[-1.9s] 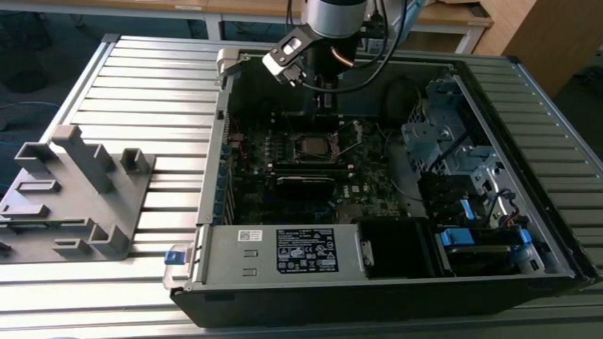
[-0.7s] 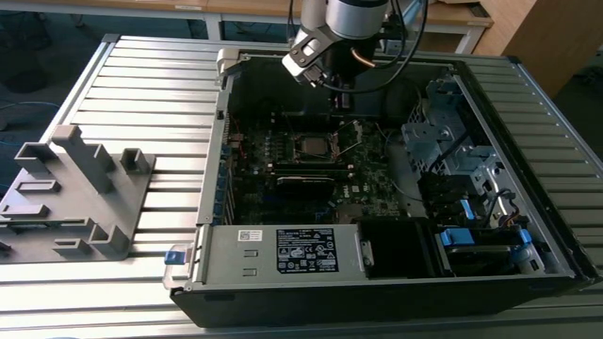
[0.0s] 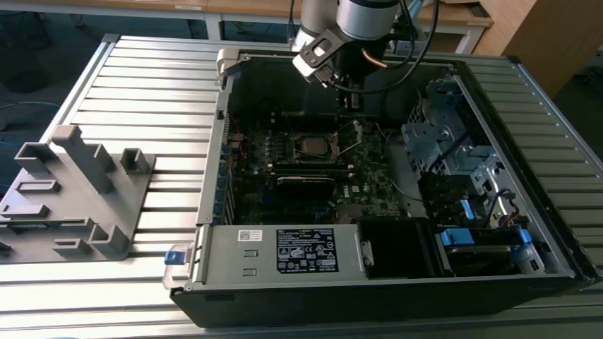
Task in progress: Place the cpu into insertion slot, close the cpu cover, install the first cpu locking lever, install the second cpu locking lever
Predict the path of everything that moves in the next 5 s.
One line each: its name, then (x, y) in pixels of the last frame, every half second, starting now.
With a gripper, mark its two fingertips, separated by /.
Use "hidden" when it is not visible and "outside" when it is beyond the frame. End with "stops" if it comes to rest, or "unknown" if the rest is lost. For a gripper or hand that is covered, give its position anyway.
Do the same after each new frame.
gripper: (342, 124)/(342, 124) (347, 124)/(347, 124) (353, 124)/(353, 123) (359, 124)/(359, 123) (363, 124)/(363, 123) (367, 124)/(367, 123) (369, 124)/(369, 123) (370, 124)/(370, 123) (372, 124)/(372, 123) stops

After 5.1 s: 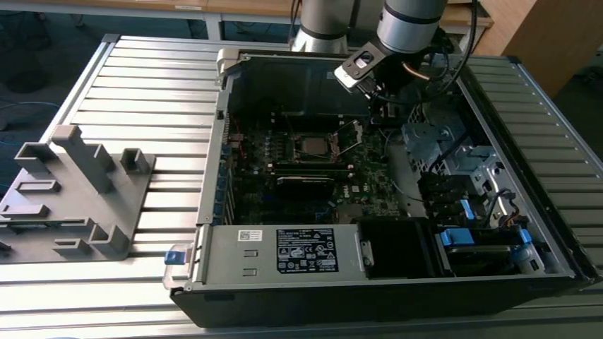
gripper: (371, 129)/(371, 128) (371, 132)/(370, 131) (370, 132)/(370, 132) (370, 132)/(370, 132) (368, 132)/(368, 132) (367, 132)/(367, 132) (367, 132)/(367, 132) (365, 133)/(365, 132) (362, 133)/(362, 132) (357, 133)/(357, 133) (353, 133)/(353, 133)

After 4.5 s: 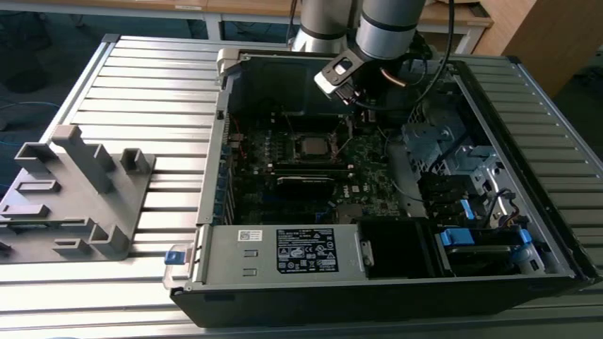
metal CPU socket cover: (342, 135) (340, 134) (338, 134) (336, 134) (335, 134) (335, 134) (335, 134) (334, 134) (320, 142) (315, 147) (315, 147)
gripper: (357, 133)/(357, 133) (353, 133)/(353, 133) (349, 133)/(349, 133) (347, 133)/(347, 133) (347, 133)/(347, 133) (346, 133)/(346, 133) (346, 133)/(346, 133) (345, 133)/(345, 133) (342, 134)/(342, 133) stops

